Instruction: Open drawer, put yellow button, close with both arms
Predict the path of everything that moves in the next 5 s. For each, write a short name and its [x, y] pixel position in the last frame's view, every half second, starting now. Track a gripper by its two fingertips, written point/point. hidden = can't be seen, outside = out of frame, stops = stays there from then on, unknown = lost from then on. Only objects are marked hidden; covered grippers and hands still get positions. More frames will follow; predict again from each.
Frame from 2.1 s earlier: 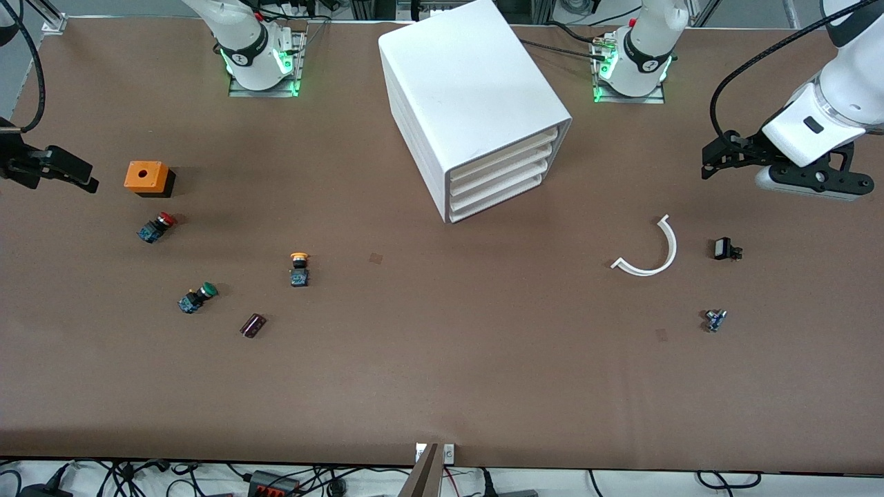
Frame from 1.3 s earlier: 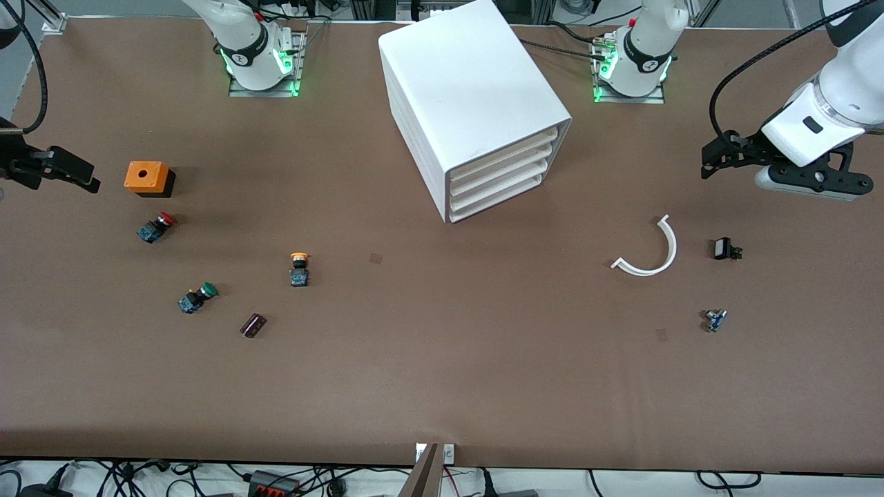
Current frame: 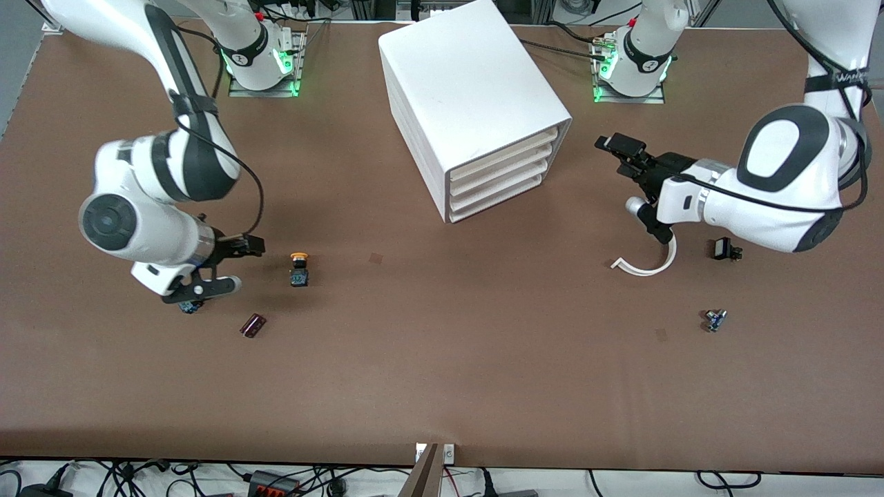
yellow push button: [298, 269] [298, 269] [298, 269] [298, 269] [298, 269] [295, 278] [289, 282] [333, 279] [407, 238] [477, 204] [503, 193]
white drawer: [475, 105] [475, 105] [475, 105] [475, 105] [475, 105] [480, 114] [500, 147] [506, 157] stops
robot's left gripper: [597, 142]/[617, 167] [559, 159]/[568, 182] [547, 154]/[550, 169] [530, 148]/[530, 161] [524, 144]/[524, 150] [526, 151]/[526, 154] [548, 188]/[549, 192] [560, 201]/[563, 212] [610, 193]/[628, 213] [663, 202]/[704, 213] [693, 221]/[744, 226]
robot's right gripper: [215, 260]/[257, 253] [254, 276]/[291, 267] [272, 279]/[307, 271] [280, 276]/[314, 268] [288, 275]/[307, 270] [284, 290]/[300, 286] [278, 298]/[296, 292] [325, 286]/[346, 276] [400, 245]/[420, 233] [475, 210]/[493, 200] [497, 198]/[514, 188]

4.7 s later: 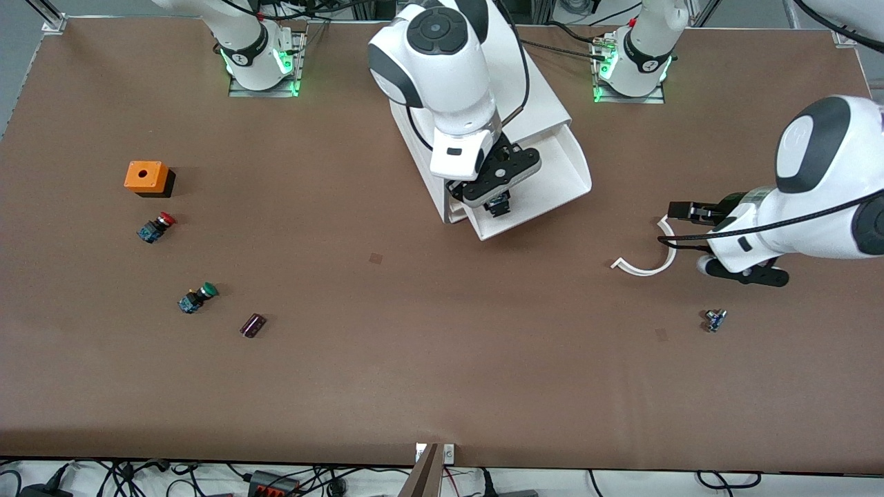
yellow push button: [497, 197] [506, 190] [515, 182] [514, 182] [514, 182] [514, 182] [514, 182] [513, 181] [503, 165] hidden hidden
white drawer: [506, 157] [506, 157] [506, 157] [506, 157] [506, 157] [506, 157] [506, 157] [504, 156] [494, 139] [482, 117] [476, 106]
robot's left gripper: [672, 212]/[718, 219] [699, 229]/[750, 233] [703, 237]/[754, 238] [683, 210]/[732, 210] [672, 210]/[719, 206] [605, 225]/[649, 221] [552, 237]/[593, 229] [523, 227]/[562, 216] [507, 212]/[545, 200] [494, 188]/[532, 178] [487, 175]/[525, 166]
robot's right gripper: [486, 207]/[504, 197] [501, 194]/[518, 183] [505, 191]/[520, 181] [498, 193]/[529, 175] [447, 203]/[494, 184] [309, 266]/[360, 263] [202, 287]/[252, 289] [95, 265]/[146, 276] [6, 221]/[62, 227] [23, 198]/[78, 202] [35, 185]/[90, 188]

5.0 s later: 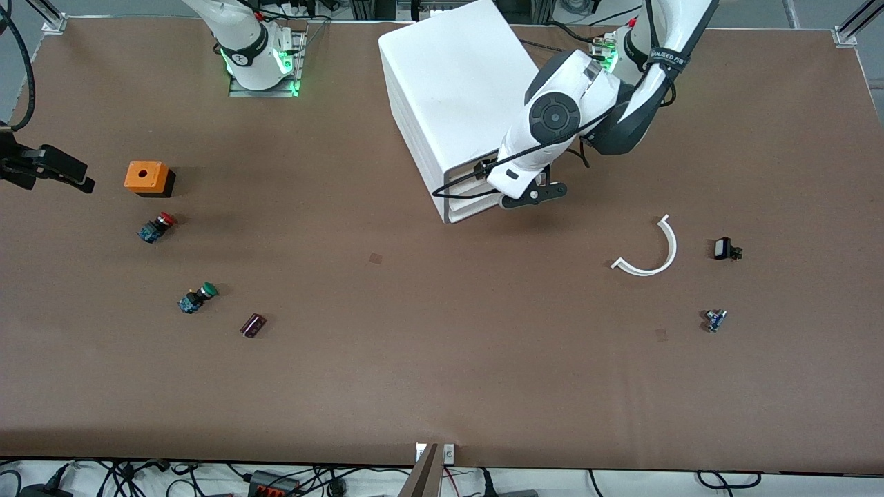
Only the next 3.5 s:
robot's left gripper: [487, 175]/[525, 166] [495, 177]/[534, 170] [592, 216]/[637, 219] [696, 230]/[749, 240] [730, 213]/[790, 219] [722, 192]/[779, 198] [720, 187]/[777, 193] [718, 180]/[775, 185]

